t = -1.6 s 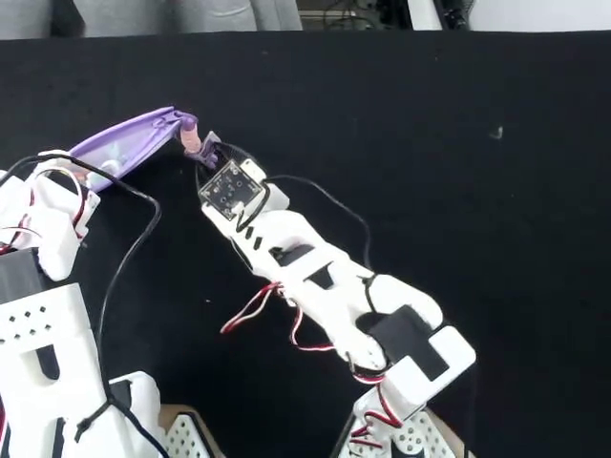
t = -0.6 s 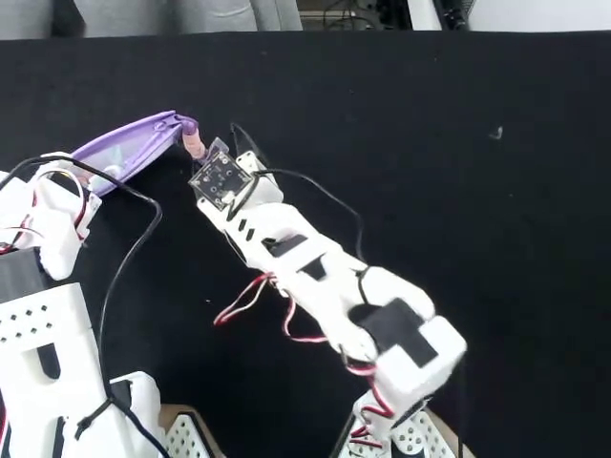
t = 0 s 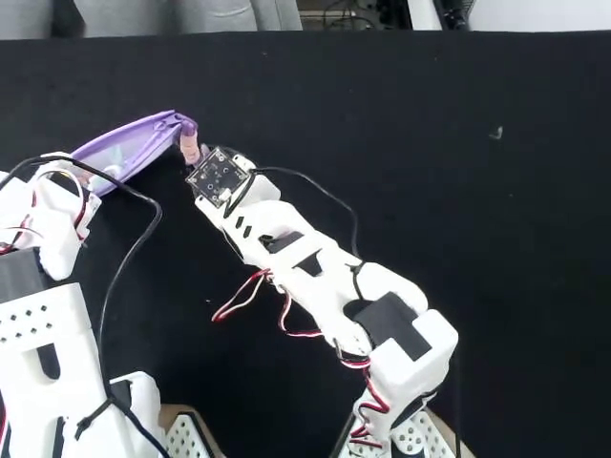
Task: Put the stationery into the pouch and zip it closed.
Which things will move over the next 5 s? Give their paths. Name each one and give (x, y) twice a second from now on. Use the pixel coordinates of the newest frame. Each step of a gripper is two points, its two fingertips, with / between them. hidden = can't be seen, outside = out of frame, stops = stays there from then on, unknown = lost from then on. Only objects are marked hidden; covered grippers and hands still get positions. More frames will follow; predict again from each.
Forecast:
purple translucent zipper pouch: (118, 159) (118, 159) (117, 159) (119, 168) (137, 219) (143, 223) (150, 217) (145, 218) (140, 224) stops
teal and white glue stick: (115, 157) (115, 157) (115, 156) (109, 158) (97, 196) hidden (106, 203) (102, 201) hidden hidden hidden
white eraser: hidden hidden hidden hidden (145, 245) (154, 252) (159, 250) (160, 248) hidden hidden hidden
left gripper: (76, 173)/(87, 182) (77, 173)/(87, 182) (77, 173)/(88, 182) (63, 146)/(76, 149) (53, 147)/(74, 149) (71, 198)/(122, 197) (34, 214)/(82, 208) (34, 240)/(78, 233) (59, 248)/(107, 244) (75, 242)/(126, 234) (76, 214)/(131, 194)
right gripper: (194, 160)/(209, 147) (194, 160)/(208, 148) (195, 159)/(206, 149) (195, 162)/(206, 152) (195, 172)/(205, 162) (198, 165)/(208, 155) (208, 156)/(219, 146) (213, 181)/(223, 170) (220, 198)/(229, 187) (224, 209)/(232, 198) (224, 209)/(232, 198)

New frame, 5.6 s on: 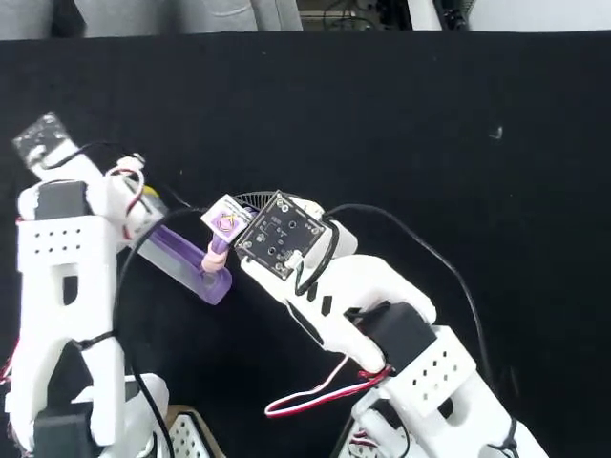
purple translucent zipper pouch: (136, 227) (136, 227) (127, 236) (101, 215) (102, 209) (105, 191) (115, 179) (152, 206) (174, 220) (178, 215) (172, 211)
left gripper: (103, 216)/(153, 192) (122, 221)/(153, 198) (120, 216)/(137, 205) (89, 203)/(105, 192) (95, 201)/(110, 189) (108, 193)/(122, 180) (124, 188)/(137, 176) (148, 205)/(162, 194) (168, 220)/(193, 210) (181, 228)/(235, 220) (177, 240)/(214, 236)
right gripper: (224, 209)/(232, 198) (224, 209)/(232, 198) (224, 210)/(232, 198) (253, 224)/(260, 214) (324, 256)/(331, 244) (352, 266)/(360, 256) (364, 268)/(373, 259) (357, 264)/(366, 254) (342, 273)/(351, 261) stops

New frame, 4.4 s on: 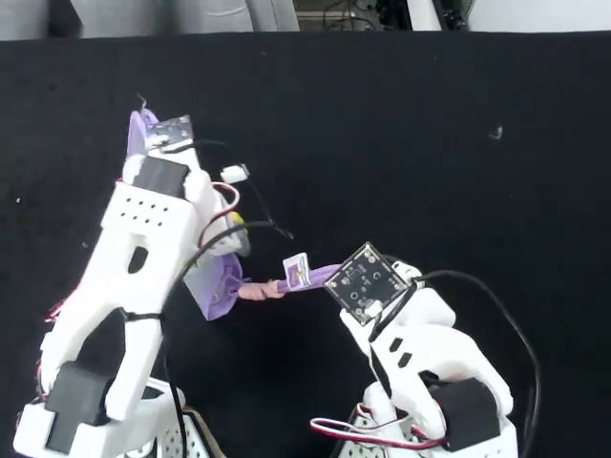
purple translucent zipper pouch: (180, 216) (174, 212) (168, 208) (158, 199) (149, 185) (144, 176) (129, 179) (112, 193) (122, 192) (134, 189) (138, 187)
teal and white glue stick: hidden hidden hidden hidden hidden hidden hidden (134, 213) (140, 209) (142, 203) (142, 201)
orange-capped marker: hidden hidden hidden hidden hidden hidden hidden (107, 217) (119, 214) (138, 214) (147, 212)
left gripper: (181, 226)/(239, 217) (178, 238)/(218, 233) (174, 249)/(198, 249) (165, 241)/(181, 242) (155, 218)/(171, 215) (154, 198)/(171, 191) (147, 178)/(166, 166) (130, 168)/(148, 156) (127, 166)/(144, 153) (124, 165)/(139, 151) (121, 164)/(136, 151)
right gripper: (343, 273)/(351, 261) (342, 274)/(350, 263) (340, 275)/(349, 264) (343, 273)/(352, 262) (350, 271)/(359, 261) (352, 271)/(361, 260) (359, 267)/(368, 257) (364, 266)/(373, 256) (366, 273)/(374, 263) (366, 291)/(373, 282) (368, 293)/(376, 284)

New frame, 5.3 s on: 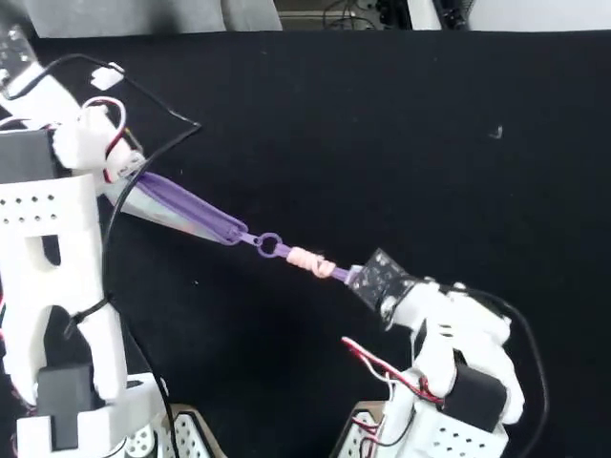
purple translucent zipper pouch: (137, 185) (152, 184) (165, 209) (165, 213) (193, 194) (205, 194) stops
teal and white glue stick: (141, 200) (152, 203) (166, 225) (154, 218) (152, 188) (170, 167) (175, 163) stops
orange-capped marker: (147, 211) (145, 214) hidden hidden (164, 216) (176, 202) stops
cream pen: hidden hidden hidden hidden (158, 218) (166, 209) stops
white eraser: hidden hidden hidden hidden (190, 219) (209, 206) (214, 202) stops
left gripper: (119, 164)/(135, 151) (147, 155)/(166, 143) (155, 185)/(181, 167) (124, 177)/(168, 148) (119, 161)/(171, 116) (100, 165)/(141, 130) (105, 198)/(146, 177) (104, 212)/(150, 190) (82, 243)/(144, 211) (104, 272)/(125, 258) (148, 288)/(160, 284)
right gripper: (370, 288)/(378, 279) (365, 277)/(373, 267) (363, 264)/(372, 254) (355, 252)/(365, 243) (357, 226)/(367, 218) (332, 194)/(343, 187) (303, 189)/(323, 177) (287, 202)/(337, 180) (327, 236)/(387, 200) (386, 237)/(419, 223) (397, 266)/(411, 262)

